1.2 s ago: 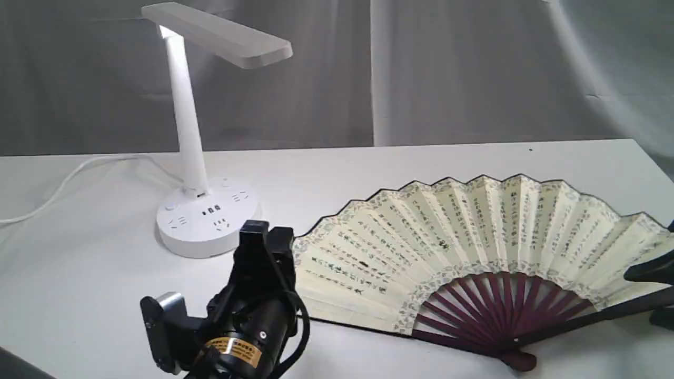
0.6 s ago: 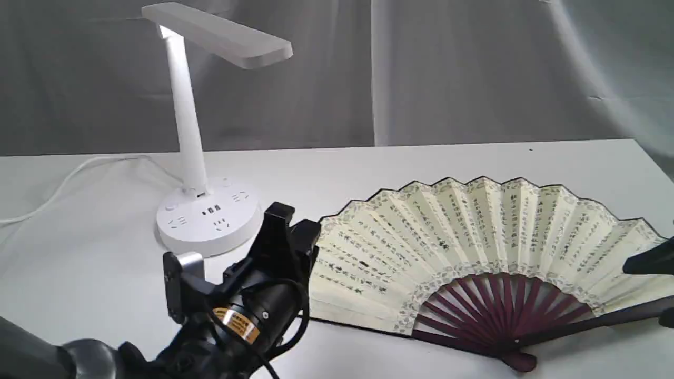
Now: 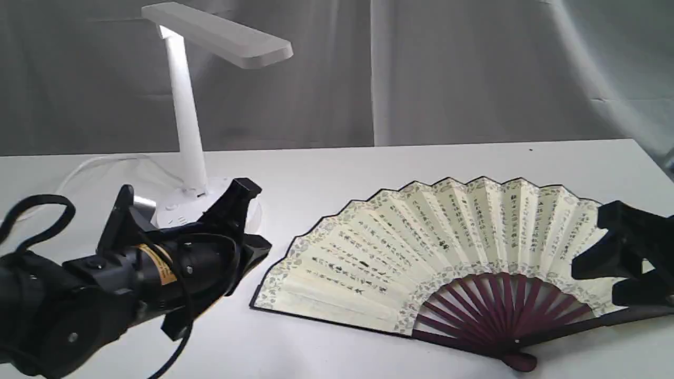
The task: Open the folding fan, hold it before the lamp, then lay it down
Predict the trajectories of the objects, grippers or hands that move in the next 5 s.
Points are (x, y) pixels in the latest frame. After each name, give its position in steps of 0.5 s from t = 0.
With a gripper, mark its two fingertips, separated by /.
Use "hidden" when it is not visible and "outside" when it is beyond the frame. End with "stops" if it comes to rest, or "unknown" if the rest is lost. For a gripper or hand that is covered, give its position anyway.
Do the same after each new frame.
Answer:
robot's left gripper: (268, 248)/(269, 247) (153, 267)/(153, 267) (55, 296)/(55, 296) (5, 316)/(5, 316) outside (21, 301)/(21, 301) (21, 300)/(21, 300) (7, 277)/(7, 277) outside outside outside
robot's right gripper: (577, 267)/(616, 294) (558, 300)/(595, 314) (592, 318)/(628, 325) (637, 305)/outside (670, 314)/outside (651, 295)/(651, 295) (662, 298)/(662, 298) (666, 308)/(666, 308) outside outside outside

